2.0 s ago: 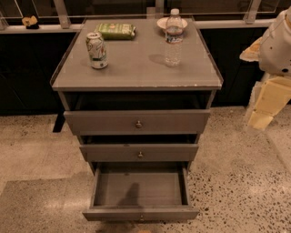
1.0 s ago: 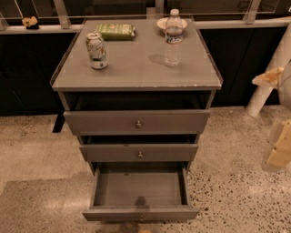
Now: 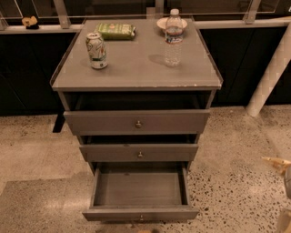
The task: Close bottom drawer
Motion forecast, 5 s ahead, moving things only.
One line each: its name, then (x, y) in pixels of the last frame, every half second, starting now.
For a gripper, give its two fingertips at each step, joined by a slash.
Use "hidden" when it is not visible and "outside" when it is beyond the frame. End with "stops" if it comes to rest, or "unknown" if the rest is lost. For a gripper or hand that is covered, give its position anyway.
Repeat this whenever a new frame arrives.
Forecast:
robot gripper: (262, 158)/(279, 231) (248, 176)/(258, 231) (236, 181)/(237, 231) (233, 182)/(228, 231) (231, 189)/(225, 231) (231, 200)/(225, 231) (230, 210)/(225, 231) (226, 213)/(219, 231) (223, 214)/(217, 231) (218, 219)/(215, 231) (212, 222)/(214, 231)

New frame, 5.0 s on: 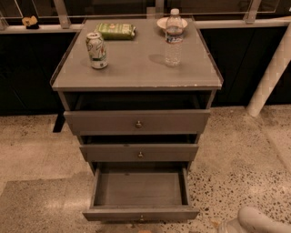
gray wooden drawer with knob: (141, 192) (141, 192) (141, 192) (141, 192) (141, 192) (141, 192) (141, 192) (141, 188) (141, 184) (141, 184) (141, 181)
robot gripper: (212, 222)/(214, 231) (207, 217)/(210, 231) (206, 217)/(210, 231) (197, 220)/(203, 231) (193, 222)/(202, 231) (188, 221)/(197, 231) (182, 223)/(194, 231) (180, 220)/(193, 231) (180, 215)/(192, 231) (178, 211)/(190, 231) (179, 205)/(188, 230)

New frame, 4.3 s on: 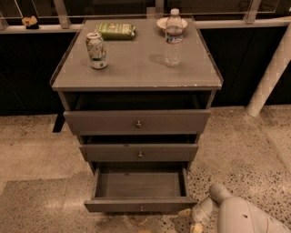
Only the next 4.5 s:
gray wooden drawer with knob: (141, 184) (141, 182) (141, 180) (141, 177) (141, 176) (141, 173) (141, 171) (141, 167) (141, 161) (141, 159)
robot gripper: (178, 213)/(191, 231) (179, 207)/(188, 231) (179, 201)/(186, 229) (177, 198)/(181, 227) (172, 199)/(175, 225) (173, 196)/(176, 223) (172, 193)/(174, 218) (170, 187)/(171, 211) (169, 179)/(168, 204) (168, 176)/(166, 200)

